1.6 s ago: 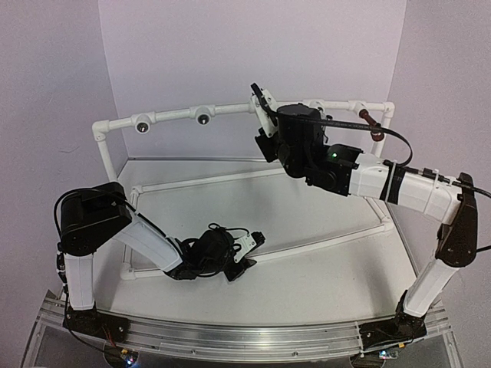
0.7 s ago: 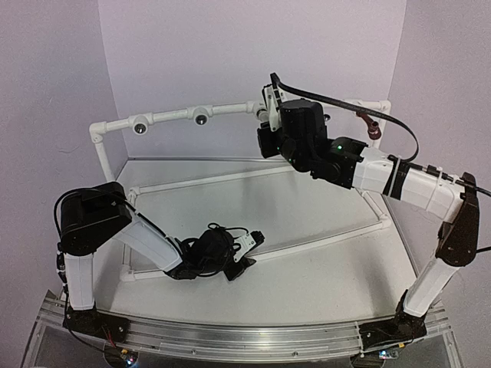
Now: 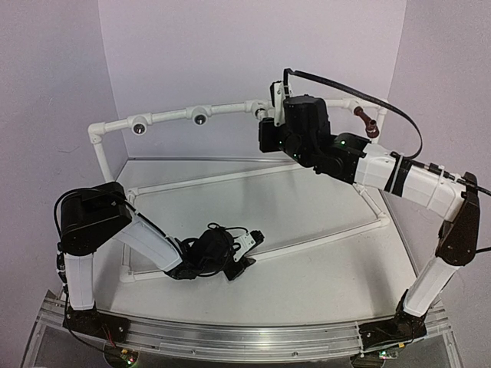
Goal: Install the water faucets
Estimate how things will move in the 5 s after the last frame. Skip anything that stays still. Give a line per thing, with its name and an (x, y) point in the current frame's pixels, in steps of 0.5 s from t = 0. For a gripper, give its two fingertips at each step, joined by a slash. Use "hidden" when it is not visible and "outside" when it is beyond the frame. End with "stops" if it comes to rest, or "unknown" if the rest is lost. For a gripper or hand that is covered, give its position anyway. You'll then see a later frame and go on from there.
right gripper: (260, 123)/(272, 119) (257, 125)/(270, 119) (255, 126)/(268, 119) (261, 123)/(272, 116) (265, 123)/(276, 117) (265, 145)/(273, 135) (265, 137)/(271, 127) (265, 129)/(270, 120) (263, 129)/(267, 120) (261, 128)/(265, 119) (259, 127)/(264, 118)

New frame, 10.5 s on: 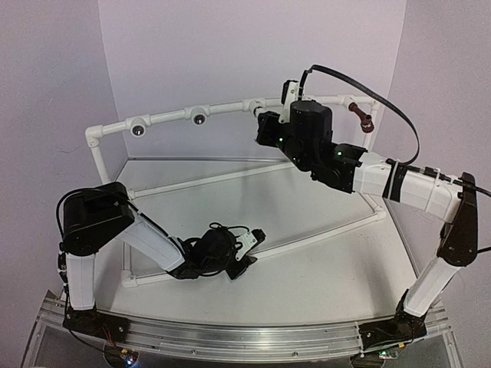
white plastic faucet: (265, 127) (263, 127) (262, 127) (261, 127) (260, 125) (259, 123) (259, 122) (263, 123) (269, 126) (273, 148) (284, 178)
right gripper: (259, 117)/(269, 112) (259, 117)/(269, 112) (259, 117)/(269, 112) (260, 116)/(267, 115) (260, 114)/(265, 121) (261, 113)/(264, 123) (261, 112)/(263, 123) (267, 111)/(269, 122) (275, 110)/(277, 121) (263, 126)/(270, 128) (261, 158)/(269, 153)

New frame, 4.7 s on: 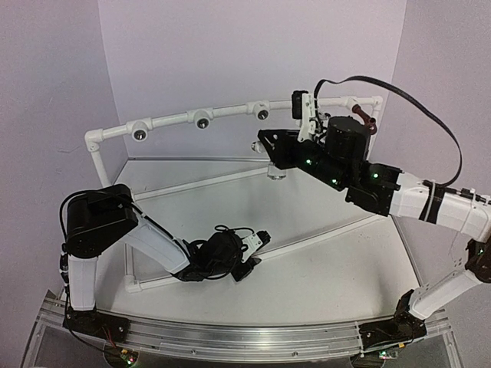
white plastic faucet: (275, 159) (292, 195) (255, 202) (248, 205) (239, 194) (241, 196) (265, 195) (290, 178) hidden hidden (286, 145)
left gripper: (259, 262)/(255, 255) (245, 273)/(232, 263) (220, 213)/(218, 192) (224, 207)/(216, 197) (217, 198)/(208, 188) (217, 199)/(209, 190) (217, 202)/(206, 190) (226, 217)/(212, 204) (243, 248)/(232, 235) (254, 268)/(246, 256) (252, 265)/(249, 258)
right gripper: (258, 134)/(267, 132) (264, 179)/(272, 172) (231, 182)/(236, 179) (220, 184)/(226, 181) (229, 183)/(237, 180) (223, 190)/(229, 186) (247, 189)/(254, 183) (274, 170)/(282, 162) (278, 157)/(283, 148) (278, 149)/(282, 139) (273, 148)/(275, 138)

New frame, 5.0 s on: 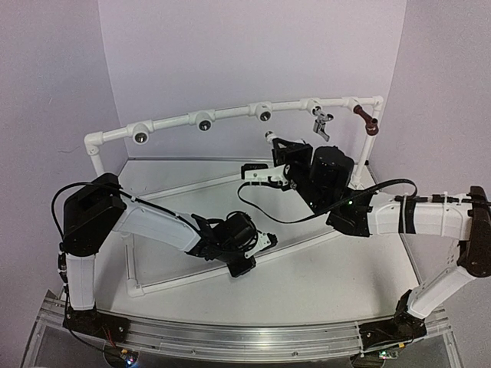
white plastic faucet: (286, 146) (284, 139) (284, 134) stops
right gripper: (273, 149)/(275, 139) (269, 140)/(272, 131) (270, 135)/(273, 126) (271, 132)/(274, 123) (269, 130)/(272, 121) (269, 132)/(272, 123) (269, 133)/(273, 123) stops

